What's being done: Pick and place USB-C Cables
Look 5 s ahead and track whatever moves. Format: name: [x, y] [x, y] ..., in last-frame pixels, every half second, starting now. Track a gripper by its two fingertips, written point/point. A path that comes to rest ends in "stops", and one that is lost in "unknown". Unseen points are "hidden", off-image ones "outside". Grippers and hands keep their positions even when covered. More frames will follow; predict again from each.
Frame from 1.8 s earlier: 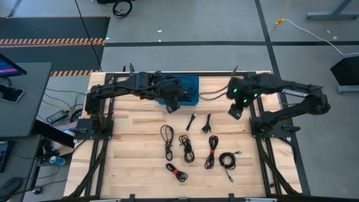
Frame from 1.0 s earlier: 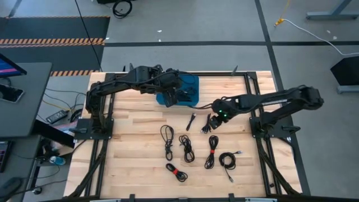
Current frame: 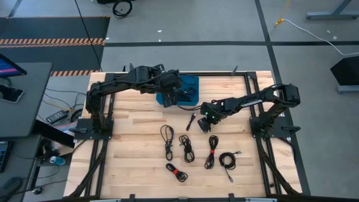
small bundled black cable: [207, 125] [208, 125] [201, 98] [195, 95] [189, 93] [185, 94] stops
robot's right gripper: [203, 125]/[208, 122] [205, 125]/[206, 125] [195, 98]/[195, 97] [195, 89]/[196, 88] [188, 94]/[188, 93] [181, 87]/[181, 87] [182, 93]/[182, 92] [184, 94]/[184, 93] [184, 95]/[184, 92] [183, 85]/[183, 82] [197, 73]/[197, 70]

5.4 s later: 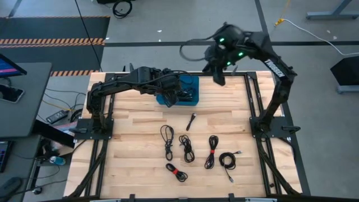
blue plastic bin: [178, 90] [178, 90] [178, 90] [178, 90] [178, 90] [178, 90] [178, 90] [178, 90] [182, 93] [187, 96] [189, 97]
small bundled black cable: [182, 94] [182, 94] [182, 94] [182, 94] [182, 94] [182, 94] [182, 94] [182, 94] [186, 97] [191, 100] [193, 101]
black cable with silver plugs: [179, 95] [179, 95] [179, 95] [179, 95] [179, 95] [179, 95] [179, 95] [179, 95] [183, 98] [188, 101] [190, 102]
robot's left gripper: [164, 83]/[169, 91] [163, 82]/[168, 90] [163, 78]/[167, 87] [142, 64]/[149, 73] [126, 56]/[133, 63] stops
robot's right gripper: [203, 76]/[203, 73] [197, 84]/[197, 84] [195, 87]/[195, 87] [197, 79]/[197, 79] [191, 95]/[191, 95] [193, 96]/[193, 96] [190, 98]/[190, 98] [189, 101]/[189, 101] [194, 106]/[194, 106] [205, 111]/[205, 111] [202, 99]/[202, 99]

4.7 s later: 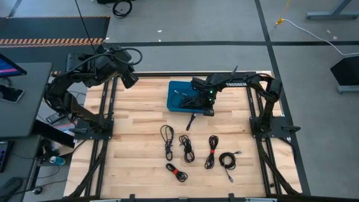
loosely looped black cable: [168, 142] [168, 142] [168, 142] [168, 142] [168, 142] [168, 142] [169, 142] [170, 143] [170, 134] [169, 119] [168, 102]
robot's left gripper: [126, 56]/[133, 63] [132, 63]/[138, 69] [148, 79]/[155, 84] [147, 119]/[154, 120] [156, 132]/[162, 132] [158, 135]/[164, 134] [163, 134]/[168, 133] [166, 132]/[167, 132] [170, 126]/[170, 126] [168, 90]/[169, 90] [168, 83]/[168, 83]
robot's right gripper: [204, 111]/[204, 111] [203, 84]/[203, 84] [229, 66]/[229, 66] [234, 66]/[234, 66] [230, 67]/[230, 67] [230, 67]/[230, 66] [230, 66]/[230, 66] [230, 66]/[230, 66] [230, 66]/[230, 66] [230, 66]/[230, 65] [229, 60]/[229, 60]

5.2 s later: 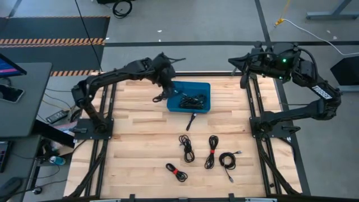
loosely looped black cable: [167, 94] [173, 89] [171, 88] [171, 88] [171, 89] [172, 89] [172, 89] [173, 90] [179, 94] [184, 97] [184, 98]
robot's left gripper: [175, 87]/[175, 87] [181, 85]/[181, 85] [178, 83]/[178, 83] [179, 84]/[179, 84] [179, 84]/[179, 84] [179, 84]/[179, 84] [179, 84]/[179, 84] [181, 83]/[181, 83] [189, 91]/[189, 91] stops
robot's right gripper: [228, 60]/[228, 60] [222, 60]/[222, 60] [232, 71]/[232, 71] [230, 90]/[230, 90] [217, 97]/[217, 97] [211, 98]/[211, 98] [207, 96]/[207, 96] [201, 79]/[201, 79] [212, 64]/[212, 64] [207, 69]/[207, 69] [208, 69]/[208, 69]

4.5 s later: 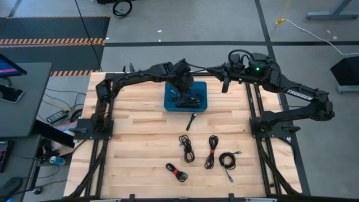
robot's left gripper: [190, 94]/[190, 94] [191, 93]/[191, 93] [191, 90]/[191, 92] [195, 73]/[196, 77] [167, 101]/[169, 104] [181, 110]/[183, 112] [186, 123]/[189, 126] [184, 120]/[189, 124] [187, 121]/[192, 124] [187, 123]/[192, 126] [188, 123]/[193, 126]
robot's right gripper: [207, 69]/[207, 69] [208, 69]/[208, 69] [211, 68]/[211, 68] [211, 69]/[211, 69] [218, 65]/[218, 64] [217, 68]/[218, 67] [217, 69]/[217, 67] [216, 72]/[216, 70] [216, 84]/[216, 83] [217, 83]/[217, 82] [220, 82]/[220, 81]

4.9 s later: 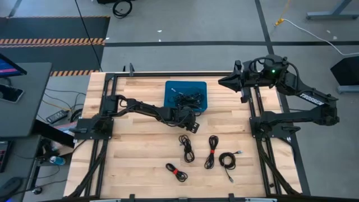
short folded black cable: hidden hidden hidden hidden [180, 81] [176, 77] [175, 85] [177, 86] [177, 90] stops
robot's left gripper: [188, 123]/[193, 126] [190, 126]/[190, 126] [198, 126]/[198, 126] [188, 104]/[188, 104] [178, 82]/[178, 82] [175, 79]/[175, 79] [173, 87]/[173, 87] [176, 86]/[176, 86] [176, 91]/[176, 91] [177, 91]/[177, 92] [182, 80]/[183, 84]
robot's right gripper: [219, 83]/[218, 81] [224, 81]/[223, 80] [224, 82]/[224, 80] [225, 82]/[224, 80] [225, 81]/[224, 80] [225, 80]/[225, 78] stops

